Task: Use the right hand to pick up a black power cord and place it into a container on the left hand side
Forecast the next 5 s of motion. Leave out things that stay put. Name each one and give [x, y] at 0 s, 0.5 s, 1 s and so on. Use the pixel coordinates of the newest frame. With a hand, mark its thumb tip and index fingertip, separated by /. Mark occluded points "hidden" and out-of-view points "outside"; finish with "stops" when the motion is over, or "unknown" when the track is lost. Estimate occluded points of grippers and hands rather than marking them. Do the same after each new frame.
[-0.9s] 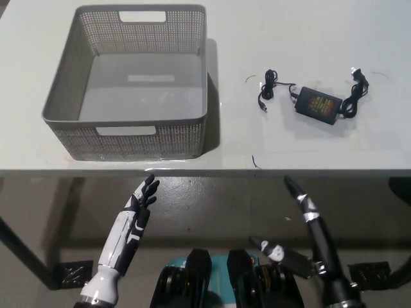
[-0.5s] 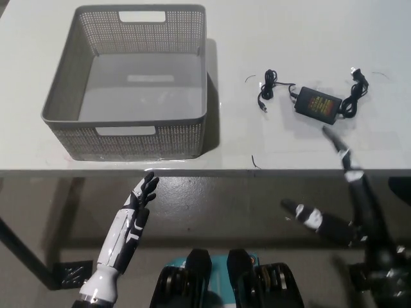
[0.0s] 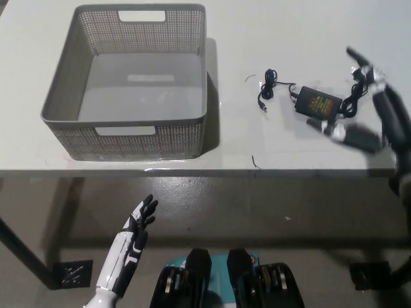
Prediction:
black power cord with adapter: [317, 101] [317, 101] [317, 101] [317, 101] [318, 101] [320, 102] [322, 103] [327, 92] [331, 68] [314, 13] [269, 0]
left hand: [145, 232]/[152, 195] [146, 237]/[152, 200] [146, 236]/[152, 199] [146, 235]/[152, 197] [145, 234]/[152, 196] [144, 231]/[150, 192] [143, 228]/[150, 189] [143, 224]/[150, 186] [142, 224]/[149, 185] [142, 224]/[149, 185] [141, 228]/[148, 189]
right hand: [307, 121]/[347, 49] [289, 76]/[313, 17] [286, 100]/[304, 55] [290, 125]/[307, 84] [292, 128]/[309, 87] [299, 130]/[316, 90] [322, 123]/[328, 92] [325, 109]/[332, 79] [324, 81]/[337, 54] [320, 18]/[332, 10] outside

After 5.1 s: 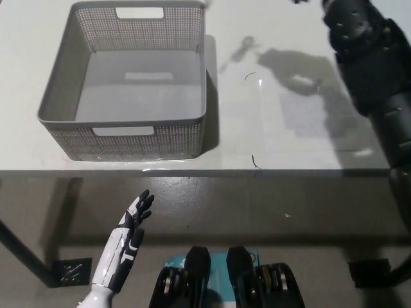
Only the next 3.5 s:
black power cord with adapter: [259, 0] [151, 0] [88, 31] [111, 113] [111, 117] stops
left hand: [141, 229]/[148, 190] [146, 231]/[150, 191] [151, 226]/[151, 185] [159, 219]/[154, 176] [161, 220]/[157, 178] [154, 219]/[159, 180] [152, 219]/[157, 181] [141, 224]/[148, 187]
right hand: outside outside [92, 42]/[92, 3] [92, 66]/[107, 6] [120, 45]/[149, 0] [157, 13]/[209, 0] [261, 121]/[296, 51] [266, 246]/[286, 184]

